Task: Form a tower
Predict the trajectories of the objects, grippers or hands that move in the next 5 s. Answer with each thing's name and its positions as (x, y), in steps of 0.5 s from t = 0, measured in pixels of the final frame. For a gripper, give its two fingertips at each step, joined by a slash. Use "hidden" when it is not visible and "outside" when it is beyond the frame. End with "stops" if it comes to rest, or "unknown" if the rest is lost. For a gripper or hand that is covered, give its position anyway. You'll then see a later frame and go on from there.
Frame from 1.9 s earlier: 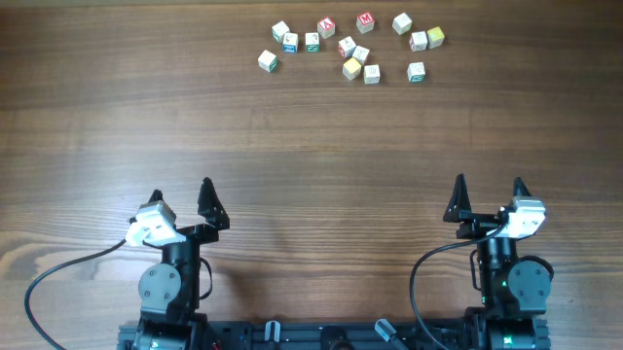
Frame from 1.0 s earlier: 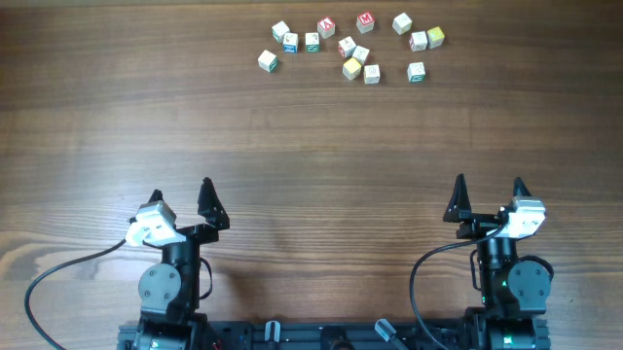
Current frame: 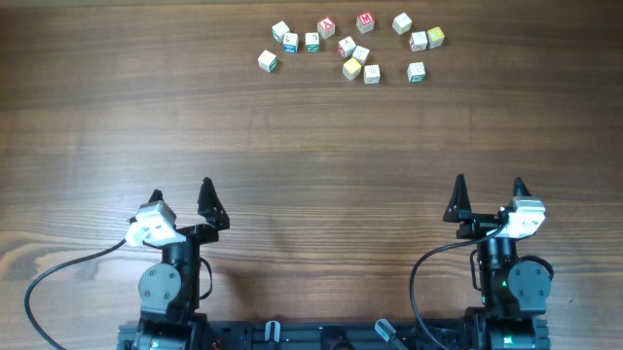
robot's left gripper: (159, 191)/(206, 180) (165, 190)/(212, 181) (176, 186)/(223, 183) (191, 156)/(241, 155) (216, 148)/(264, 147) (266, 91)/(312, 94) (268, 54)/(317, 61) (334, 31)/(376, 40) (329, 56)/(369, 64) (336, 57)/(362, 62) (336, 66)/(366, 72)

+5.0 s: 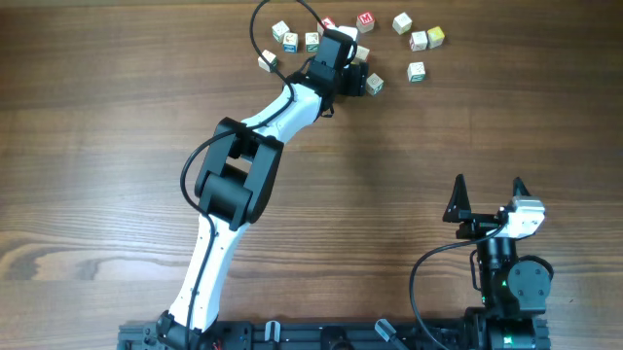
robot's left gripper: (336, 66)/(366, 72) (342, 71)/(356, 74) (330, 89)/(340, 89) (341, 131)/(351, 131) (325, 132)/(335, 131) (325, 136)/(337, 135) (327, 136)/(336, 136) (327, 137)/(336, 136) (325, 141)/(346, 142) (324, 141)/(350, 143) (319, 139)/(355, 140)

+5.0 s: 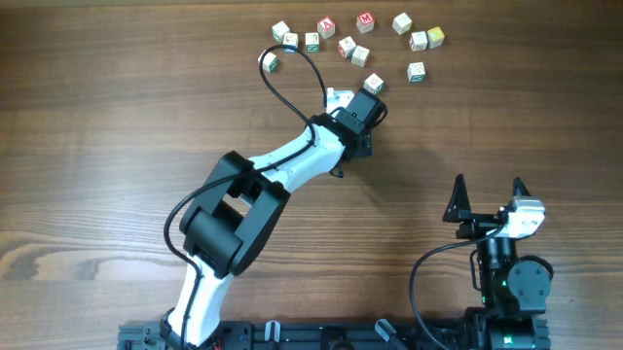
robot's left gripper: (319, 139)/(355, 140) (237, 131)/(293, 124) (154, 184)/(219, 171) (125, 223)/(189, 198) stops
robot's right gripper: (460, 175)/(514, 178) (460, 175)/(514, 178) (460, 175)/(514, 178) (458, 175)/(509, 176) (446, 161)/(484, 151) (410, 120)/(441, 120) (415, 83)/(447, 94) (354, 36)/(395, 33) (347, 57)/(377, 42) (351, 55)/(364, 49) (334, 62)/(348, 52)

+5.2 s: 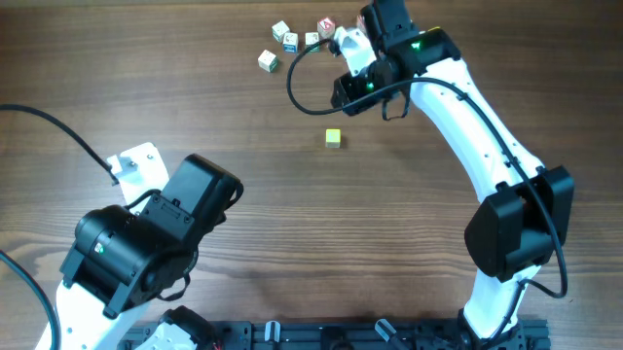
robot's right gripper: (336, 101)/(350, 94) (367, 125)/(383, 127) (379, 124)/(408, 136) (368, 112)/(413, 120) (379, 131)/(403, 130) (377, 130)/(389, 130) (340, 125)/(352, 125) (333, 125)/(345, 124) (328, 128)/(340, 127) (327, 130)/(341, 129) (313, 128)/(352, 126)

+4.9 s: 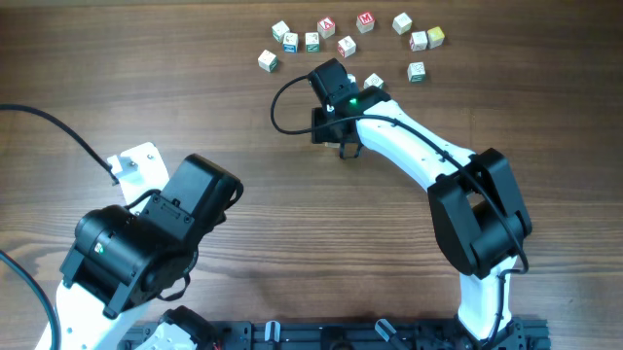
robot's right gripper: (320, 129)/(347, 128) (338, 67)/(381, 80) (362, 69)/(395, 86) (367, 86)/(377, 90) (345, 112)/(357, 111) (329, 127)/(341, 126) (328, 130)/(342, 129) (313, 131)/(357, 127) (319, 145)/(354, 142) (327, 142)/(343, 140) (322, 142)/(345, 140)

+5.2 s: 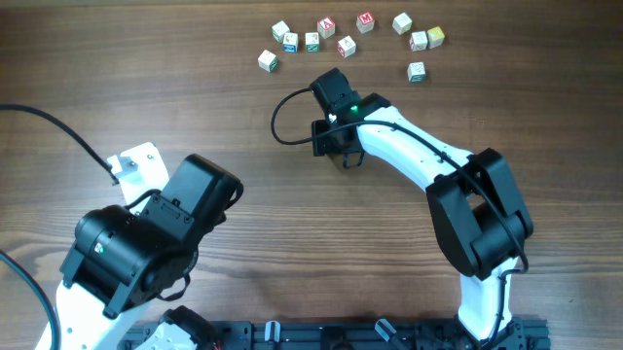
robot's right gripper: (320, 143)/(347, 140) (327, 142)/(341, 141) (316, 143)/(351, 141) (309, 121)/(354, 112) (313, 128)/(348, 126) (321, 133)/(341, 133) (326, 132)/(338, 132) stops

